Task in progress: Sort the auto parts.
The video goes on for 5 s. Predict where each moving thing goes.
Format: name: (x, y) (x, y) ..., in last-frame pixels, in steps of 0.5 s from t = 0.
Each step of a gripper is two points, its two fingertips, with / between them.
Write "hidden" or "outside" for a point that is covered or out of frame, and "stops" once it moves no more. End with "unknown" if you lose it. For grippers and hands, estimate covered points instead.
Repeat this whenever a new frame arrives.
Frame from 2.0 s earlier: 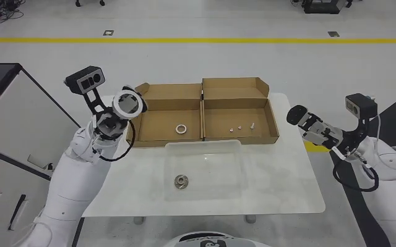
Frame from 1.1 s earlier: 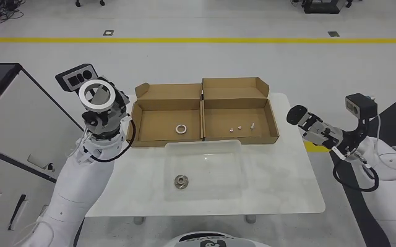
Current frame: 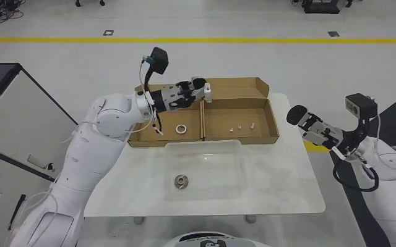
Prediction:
white ring: (208, 93) (206, 98) (190, 93) (192, 94) (192, 94) (186, 102) (172, 117) hidden hidden hidden hidden
robot's left gripper: (209, 86)/(209, 87) (203, 94)/(203, 94) (186, 88)/(187, 88) (189, 90)/(189, 90) (189, 90)/(189, 90) (182, 98)/(182, 99) (168, 115)/(168, 116) (163, 121)/(163, 121) (161, 124)/(163, 125) (148, 104)/(173, 120) (152, 95)/(175, 121)

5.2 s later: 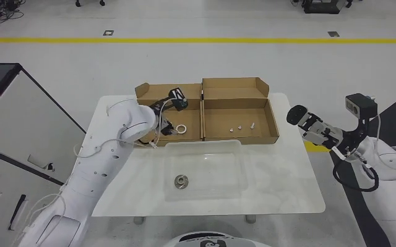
robot's left gripper: (159, 104)/(177, 135) (166, 108)/(181, 140) (189, 121)/(193, 158) (188, 138)/(186, 176) (189, 147)/(186, 185) (188, 151)/(186, 185) (185, 159)/(184, 186) (183, 164)/(184, 189) (181, 169)/(182, 188) (182, 166)/(183, 182) (183, 167)/(184, 183)

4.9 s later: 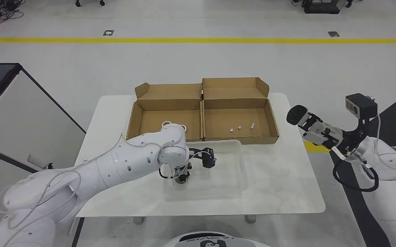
metal flange: (181, 177) (182, 178) (185, 179) (189, 180) (189, 180) (189, 180) (190, 177) (194, 171) (197, 166) (199, 142) (190, 128)
robot's left gripper: (184, 167)/(185, 183) (182, 169)/(182, 184) (187, 176)/(187, 179) (189, 167)/(189, 187) (188, 170)/(188, 186) (189, 170)/(188, 185) (188, 174)/(188, 177) (192, 168)/(192, 172) (196, 163)/(196, 167) (198, 138)/(199, 142) (188, 125)/(188, 129)

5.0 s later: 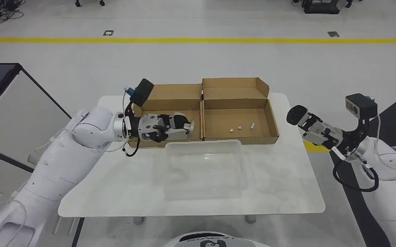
metal flange: (190, 128) (185, 123) (155, 106) (117, 85) (98, 80) (73, 74) (86, 82) (116, 96) (109, 99) (102, 103) (86, 98)
robot's left gripper: (188, 125)/(188, 129) (184, 117)/(183, 121) (160, 105)/(155, 108) (112, 78)/(103, 81) (111, 77)/(102, 80) (71, 67)/(59, 69) (96, 80)/(86, 82) (121, 93)/(113, 96) (82, 86)/(71, 89) (106, 98)/(97, 101) (97, 97)/(86, 100)

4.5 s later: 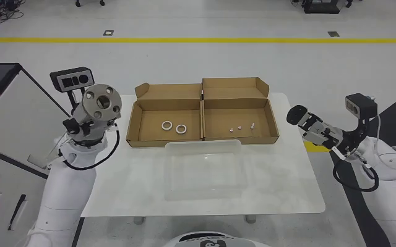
metal flange: (102, 103) (86, 98) (80, 95) (121, 95) (161, 95) (188, 94) (173, 95) (166, 99) (165, 100) (163, 103) (155, 118)
robot's left gripper: (106, 98)/(97, 101) (97, 97)/(86, 100) (80, 92)/(69, 95) (125, 92)/(117, 93) (182, 83)/(182, 85) (186, 93)/(188, 95) (170, 91)/(173, 94) (162, 97)/(164, 100) (162, 97)/(164, 100) (163, 100)/(166, 102) (153, 115)/(155, 117)

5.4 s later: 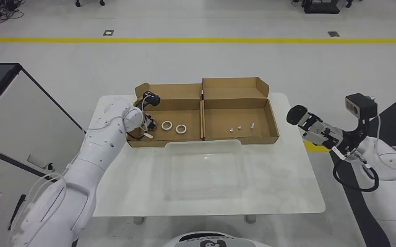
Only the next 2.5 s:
robot's left gripper: (149, 122)/(152, 124) (144, 121)/(155, 127) (141, 101)/(166, 115) (141, 102)/(160, 122) (140, 105)/(156, 128) (140, 105)/(156, 128)

